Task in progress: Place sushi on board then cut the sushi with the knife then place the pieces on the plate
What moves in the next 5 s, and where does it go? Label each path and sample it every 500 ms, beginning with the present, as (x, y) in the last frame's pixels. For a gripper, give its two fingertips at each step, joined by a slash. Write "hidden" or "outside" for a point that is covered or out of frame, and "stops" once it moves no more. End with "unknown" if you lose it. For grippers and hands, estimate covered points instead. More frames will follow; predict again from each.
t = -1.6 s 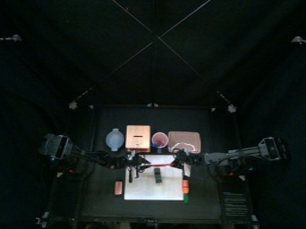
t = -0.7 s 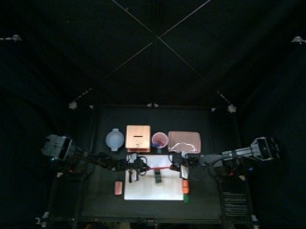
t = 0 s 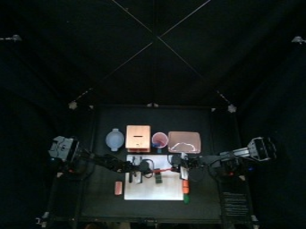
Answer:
dark green sushi piece: (157, 171) (157, 169) (157, 168) (157, 166) (157, 164) stops

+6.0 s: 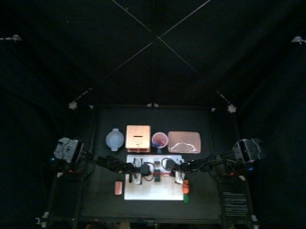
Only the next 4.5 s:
red knife: (160, 174) (160, 173) (160, 173) (160, 173) (160, 176) (160, 177) (160, 179) stops
robot's left gripper: (152, 173)/(151, 179) (152, 171)/(152, 176) (152, 170)/(152, 176) (152, 175)/(151, 180) (151, 177)/(151, 182) (152, 177)/(151, 183) (152, 177)/(151, 183) (150, 179)/(149, 185) stops
robot's right gripper: (169, 175)/(170, 173) (169, 173)/(169, 172) (168, 173)/(168, 172) (169, 174)/(169, 173) (169, 176)/(169, 175) (169, 177)/(169, 176) (169, 179)/(169, 177) (169, 181)/(169, 180) stops

